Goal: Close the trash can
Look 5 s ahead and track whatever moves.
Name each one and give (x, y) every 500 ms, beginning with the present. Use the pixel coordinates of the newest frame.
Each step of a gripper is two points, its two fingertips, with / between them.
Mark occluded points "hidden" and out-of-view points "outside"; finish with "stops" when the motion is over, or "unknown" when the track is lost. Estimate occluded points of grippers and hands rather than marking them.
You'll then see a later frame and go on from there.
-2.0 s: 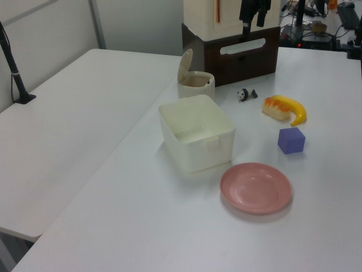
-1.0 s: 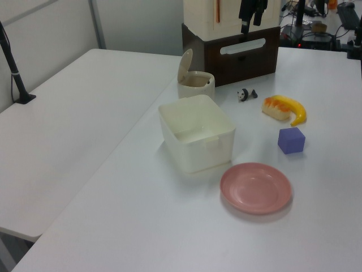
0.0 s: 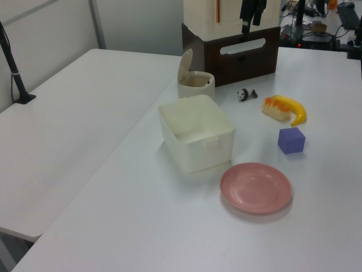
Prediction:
gripper: (255, 26)/(245, 33) (255, 26)/(245, 33) (250, 29)/(243, 34) (224, 39)/(224, 39) (198, 30)/(197, 30) (184, 37)/(184, 37) (186, 44)/(186, 44) (192, 54)/(192, 54) (202, 62)/(202, 63) (207, 72)/(207, 72) (211, 78)/(211, 79)

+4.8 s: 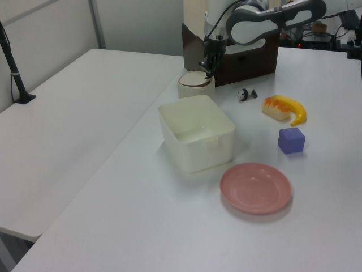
gripper: (209, 76)/(209, 76) (211, 79)/(211, 79) (211, 79)/(211, 79) (210, 75)/(210, 75) (207, 59)/(207, 59) (195, 51)/(195, 51) (183, 35)/(183, 35) (182, 56)/(182, 56) (192, 67)/(192, 68) (201, 73)/(201, 73) (204, 75)/(203, 75)

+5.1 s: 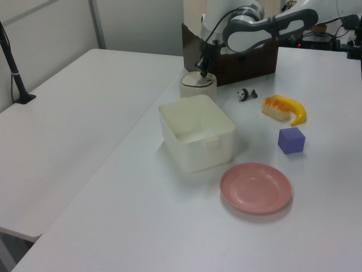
gripper: (204, 75)/(204, 75) (205, 74)/(205, 74) (204, 72)/(204, 72) (205, 73)/(205, 73) (203, 74)/(203, 74) (204, 75)/(204, 75) (208, 79)/(208, 79) (208, 80)/(208, 80) (206, 67)/(206, 67) (222, 39)/(222, 40) (250, 36)/(247, 39)

